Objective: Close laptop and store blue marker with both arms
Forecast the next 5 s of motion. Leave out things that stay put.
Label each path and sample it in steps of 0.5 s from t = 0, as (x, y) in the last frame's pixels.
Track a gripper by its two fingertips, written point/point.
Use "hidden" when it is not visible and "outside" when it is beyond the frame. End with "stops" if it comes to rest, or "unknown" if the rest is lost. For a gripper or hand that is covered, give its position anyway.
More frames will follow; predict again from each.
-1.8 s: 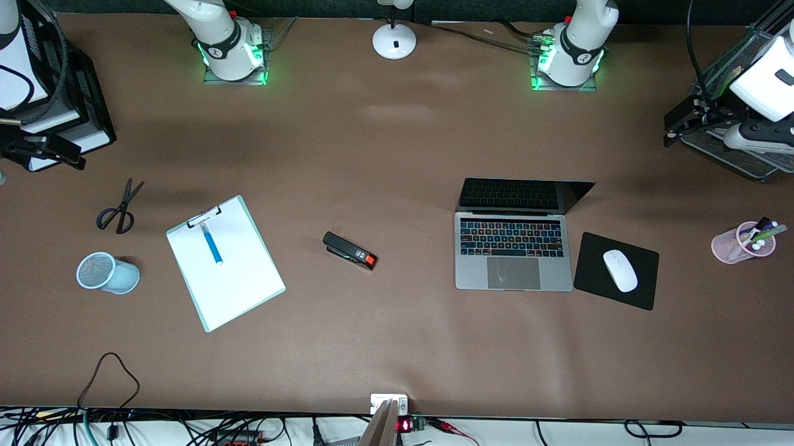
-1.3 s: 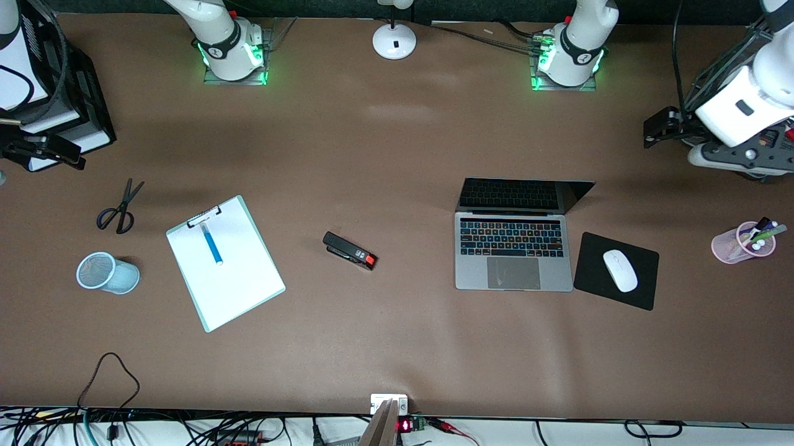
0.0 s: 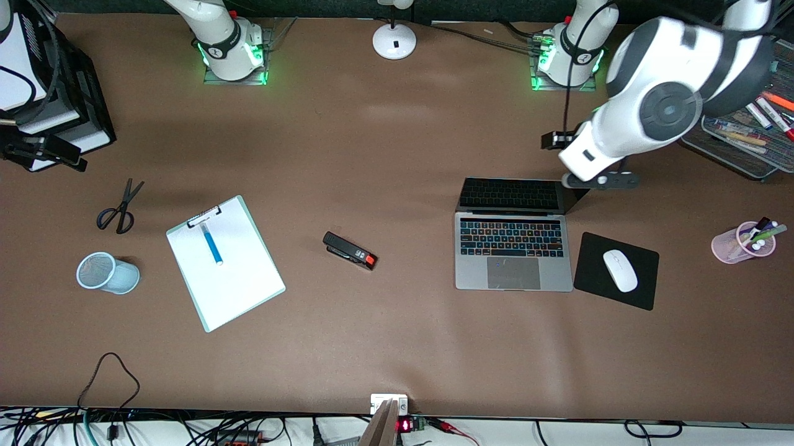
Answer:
silver laptop: (516, 234) (516, 235) (516, 236) (516, 239) (515, 246) stops
robot's left gripper: (550, 146)/(591, 145) (532, 153)/(571, 152) (514, 171)/(551, 168) (508, 188)/(544, 186) (506, 202)/(542, 199) (501, 218)/(536, 215) (497, 230)/(531, 226) (494, 235)/(527, 232) (491, 242)/(524, 238) (485, 249)/(517, 245) (481, 255)/(512, 251)
robot's right gripper: (33, 163)/(82, 167) (32, 163)/(81, 166) (42, 169)/(90, 172) (84, 193)/(125, 195) (125, 226)/(165, 223) (148, 251)/(183, 240) (165, 259)/(199, 247) (180, 258)/(211, 244) (189, 261)/(217, 249) (195, 259)/(218, 249) (199, 258)/(219, 249)

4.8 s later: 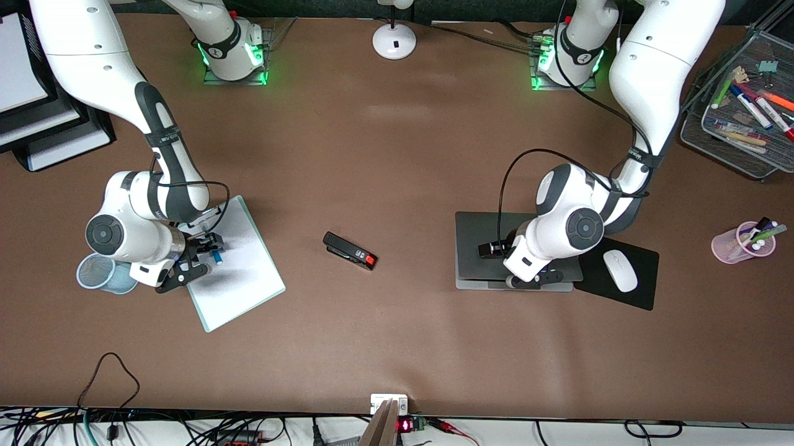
blue marker: (211, 243) (211, 243) (211, 243) (211, 243) (211, 243) (211, 243) (207, 250) (186, 249) (160, 250) (135, 264) (115, 274)
robot's left gripper: (483, 253)/(514, 249) (480, 257)/(510, 253) (477, 258)/(507, 254) (478, 262)/(508, 257) (477, 263)/(508, 259) (479, 264)/(510, 260) (496, 261)/(528, 256) (536, 256)/(573, 251) (583, 241)/(625, 233) (616, 213)/(664, 208) (628, 195)/(679, 189)
robot's right gripper: (196, 258)/(219, 248) (200, 257)/(218, 249) (203, 257)/(220, 249) (206, 255)/(219, 249) (208, 255)/(218, 250) (210, 254)/(216, 251) (206, 258)/(211, 255) (183, 259)/(189, 256) (159, 260)/(165, 257) (135, 273)/(142, 269) (120, 281)/(127, 275)

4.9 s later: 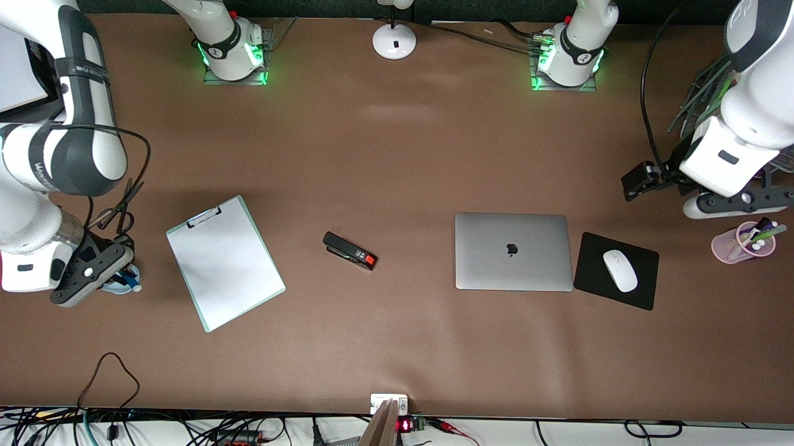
blue marker: (117, 275) (103, 271) (108, 263) (111, 247) (107, 237) (106, 236) (104, 239) (103, 245) (103, 251) stops
robot's left gripper: (627, 197)/(678, 191) (630, 182)/(683, 176) (638, 169)/(692, 163) (640, 161)/(694, 158) (657, 160)/(709, 161) (656, 160)/(709, 161) (653, 160)/(706, 160) (649, 158)/(702, 159) (653, 150)/(707, 151) stops
robot's right gripper: (123, 281)/(129, 275) (109, 281)/(114, 274) (114, 274)/(118, 267) (118, 252)/(119, 245) (112, 242)/(113, 235) (113, 238)/(113, 232) (110, 240)/(110, 233) (113, 247)/(112, 241) stops

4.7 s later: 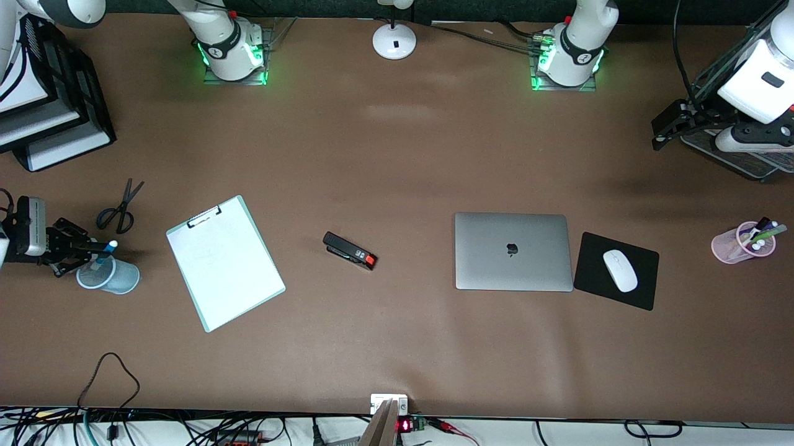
robot's right gripper: (110, 254)/(110, 248) (110, 252)/(109, 246) (104, 252)/(104, 246) (91, 263)/(94, 233) (57, 258)/(68, 219) (57, 250)/(78, 210) (78, 238)/(111, 210) (94, 216)/(130, 206) (45, 189)/(92, 189) (24, 174)/(71, 179) (27, 164)/(74, 168)

